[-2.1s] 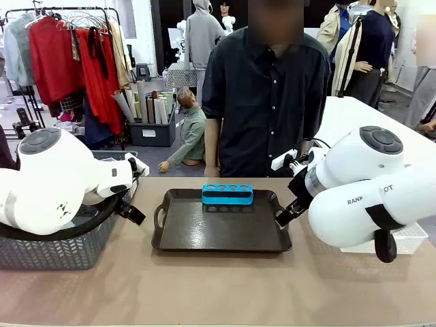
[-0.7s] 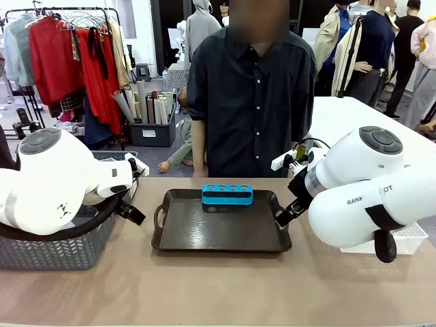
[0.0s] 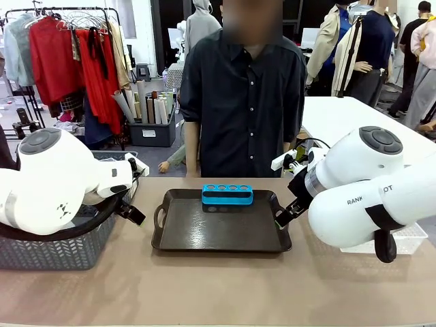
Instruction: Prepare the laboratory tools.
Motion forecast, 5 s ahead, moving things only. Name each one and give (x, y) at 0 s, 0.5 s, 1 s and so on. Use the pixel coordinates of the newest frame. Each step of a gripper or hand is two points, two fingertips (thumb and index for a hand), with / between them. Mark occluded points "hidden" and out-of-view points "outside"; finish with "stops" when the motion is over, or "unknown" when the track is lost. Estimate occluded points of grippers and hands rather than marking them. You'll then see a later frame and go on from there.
blue-capped test tube with orange liquid: hidden hidden hidden (373, 204) (373, 204) (373, 204) (373, 204) (373, 204) (373, 204) (370, 204) (358, 193)
blue-capped test tube with yellow liquid: hidden hidden hidden (362, 205) (362, 205) (362, 205) (362, 205) (362, 205) (362, 205) (359, 205) (352, 205)
blue-capped test tube with yellow liquid: hidden hidden hidden (352, 206) (352, 206) (352, 206) (352, 206) (352, 206) (352, 206) (349, 205) (342, 205)
blue-capped test tube with yellow liquid: hidden hidden hidden (342, 206) (342, 206) (342, 206) (342, 206) (342, 206) (342, 206) (339, 206) (333, 206)
hand on the left: (199, 187)/(194, 196) (199, 187)/(194, 196) (200, 187)/(195, 196) (199, 187)/(194, 196) (197, 187)/(193, 196) (196, 187)/(191, 196) (196, 186)/(192, 195) (201, 185)/(196, 193) (205, 183)/(200, 192) (208, 181)/(204, 190) (210, 181)/(205, 190)
hand on the right: outside outside outside (277, 187)/(279, 196) (276, 187)/(279, 196) (276, 187)/(279, 196) (284, 188)/(287, 197) (317, 194)/(322, 202) (351, 199)/(357, 207) (368, 204)/(378, 212) (356, 192)/(367, 200)
robot's left gripper: (141, 224)/(120, 210) (146, 224)/(124, 210) (163, 217)/(143, 204) (168, 188)/(152, 176) (168, 161)/(153, 147) (167, 142)/(152, 130) (165, 132)/(148, 121) (167, 133)/(150, 121) (166, 133)/(150, 121) (166, 133)/(150, 121) (137, 148)/(120, 136)
robot's right gripper: (292, 202)/(271, 217) (288, 208)/(267, 222) (272, 203)/(252, 217) (268, 173)/(250, 186) (282, 138)/(266, 150) (295, 121)/(279, 131) (297, 118)/(281, 127) stops

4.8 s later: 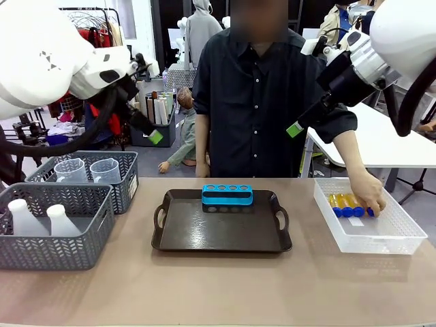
blue-capped test tube with orange liquid: (367, 204) (345, 177) (303, 133) (254, 76) (249, 36) hidden hidden hidden (245, 144) (244, 186) (245, 187)
hand on the left: (209, 181)/(204, 189) (210, 181)/(206, 190) (209, 183)/(205, 191) (206, 186)/(202, 195) (206, 188)/(201, 197) (205, 189)/(200, 197) (207, 188)/(202, 196) (209, 186)/(204, 195) (212, 184)/(208, 193) (217, 181)/(213, 189) (219, 180)/(214, 189)
hand on the right: (364, 206)/(377, 215) (342, 171)/(353, 177) (300, 122)/(310, 125) (250, 62)/(259, 61) (247, 17)/(246, 19) outside outside outside (242, 128)/(245, 134) (240, 172)/(245, 176) (253, 159)/(263, 164)
robot's left gripper: (160, 138)/(144, 126) (99, 154)/(79, 143) (58, 175)/(34, 164) (56, 178)/(30, 170) (61, 175)/(35, 169) (66, 173)/(41, 169) (73, 176)/(48, 174) (78, 180)/(52, 178) (76, 184)/(52, 183) (69, 186)/(59, 185) (65, 185)/(61, 185)

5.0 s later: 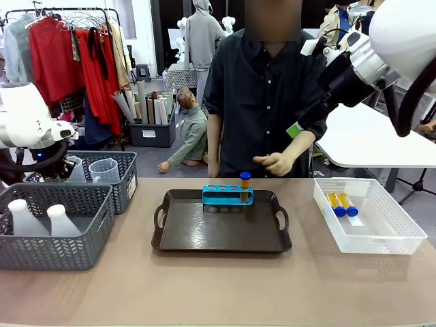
blue-capped test tube with yellow liquid: (347, 204) (347, 204) (347, 204) (347, 204) (350, 195) (324, 146) (260, 72) (251, 25) (249, 8) (246, 37) (239, 97)
clear plastic measuring cup: (70, 175) (72, 159) (75, 142) (78, 127) (83, 125) (93, 121) (139, 96) (181, 92) (213, 105) (228, 128) (229, 155)
hand on the left: (219, 180)/(214, 189) (216, 180)/(211, 189) (214, 181)/(209, 190) (212, 181)/(207, 190) (210, 181)/(205, 190) (210, 183)/(205, 192) (209, 185)/(204, 194) (208, 187)/(203, 196) (207, 188)/(202, 197) (208, 187)/(203, 196) (210, 186)/(205, 195)
hand on the right: (253, 159)/(263, 164) (286, 171)/(295, 175) (318, 183)/(327, 186) (348, 200)/(359, 203) (348, 197)/(362, 200) (320, 142)/(331, 138) (254, 59)/(262, 50) outside outside (236, 43)/(249, 43) (235, 83)/(243, 88)
robot's left gripper: (65, 185)/(61, 185) (61, 173)/(57, 173) (60, 148)/(56, 148) (67, 135)/(63, 134) (70, 133)/(66, 133) (74, 128)/(71, 127) (119, 103)/(117, 101) (163, 92)/(162, 90) (193, 109)/(193, 106) (209, 129)/(209, 126) (210, 161)/(211, 158)

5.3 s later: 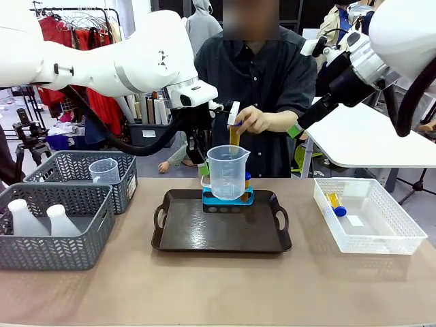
blue-capped test tube with yellow liquid: (234, 138) (233, 170) (233, 185) (234, 187) (234, 187) (234, 187) (234, 187) (234, 187) hidden hidden hidden
blue-capped test tube with yellow liquid: (337, 205) (337, 205) (337, 205) (337, 205) (337, 205) (337, 205) (337, 205) (337, 205) (340, 205) (347, 202) (324, 162)
clear plastic measuring cup: (227, 172) (223, 168) (223, 167) (223, 168) (227, 173) (234, 182) (241, 193) (249, 206) (253, 210) (252, 215) (252, 215)
hand on the right: (234, 124)/(238, 133) (233, 156)/(237, 161) (240, 159)/(243, 163) (278, 167)/(281, 174) (299, 177)/(303, 185) (296, 178)/(301, 187) (298, 172)/(302, 181) (320, 172)/(326, 179) (338, 204)/(349, 212) (343, 204)/(356, 210) (320, 157)/(332, 157)
robot's left gripper: (206, 173)/(207, 171) (202, 169)/(202, 166) (202, 169)/(203, 167) (202, 170)/(203, 167) (203, 170)/(204, 168) (208, 171)/(209, 169) (221, 192)/(222, 189) (232, 206)/(233, 203) (235, 209)/(237, 207) (234, 215)/(236, 211) (232, 215)/(237, 202)

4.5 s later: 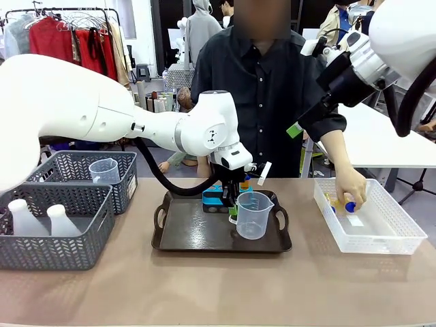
blue-capped test tube with yellow liquid: (347, 202) (324, 162) (284, 114) (253, 76) (244, 52) (241, 14) (241, 4) (241, 4) (237, 19) (230, 67) (221, 135)
hand on the right: (343, 204)/(356, 210) (320, 157)/(332, 157) (278, 107)/(289, 100) (245, 69)/(255, 56) (234, 43)/(245, 28) outside outside outside outside (222, 58)/(228, 49) (215, 126)/(220, 124)
robot's left gripper: (234, 215)/(236, 211) (232, 215)/(237, 202) (227, 209)/(234, 191) (227, 209)/(234, 192) (209, 191)/(217, 175) (166, 163)/(168, 148) (117, 167)/(107, 151) (81, 189)/(60, 174) (68, 199)/(41, 189) (68, 197)/(40, 187) (67, 204)/(37, 200)

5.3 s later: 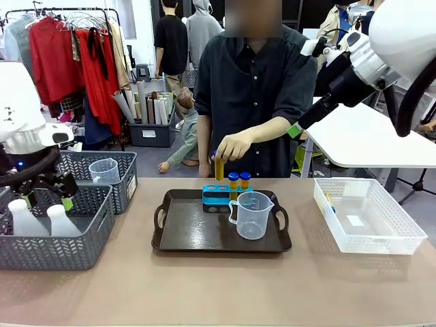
blue-capped test tube with yellow liquid: (219, 165) (222, 187) stops
blue-capped test tube with yellow liquid: (328, 204) (328, 204) (328, 204) (328, 204) (328, 204) (328, 204) (330, 204) (330, 185) (313, 137) (258, 84) (243, 50)
white plastic conical flask: (65, 230) (65, 230) (65, 230) (65, 225) (65, 190) (77, 122) (113, 92) (151, 97) (181, 125) (187, 158) (190, 177)
hand on the left: (211, 180)/(206, 189) (212, 178)/(207, 187) (217, 180)/(212, 189) (217, 183)/(212, 191) (215, 182)/(210, 191) (211, 182)/(206, 191) (209, 182)/(204, 191) (208, 183)/(203, 192) (208, 185)/(203, 194) stops
hand on the right: (213, 157)/(218, 158) (219, 178)/(222, 182) (262, 153)/(276, 163) (298, 180)/(301, 188) (298, 178)/(302, 186) (317, 161)/(323, 167) (328, 198)/(335, 208) (326, 181)/(336, 190) (308, 133)/(321, 132) (254, 78)/(263, 70) (243, 48)/(251, 40)
robot's left gripper: (67, 208)/(36, 205) (73, 215)/(41, 214) (69, 218)/(49, 217) (67, 217)/(53, 216) (59, 178)/(45, 176) (73, 110)/(59, 107) (108, 70)/(97, 66) (149, 74)/(142, 69) (177, 111)/(172, 105) (182, 146)/(179, 139) (184, 171)/(183, 163)

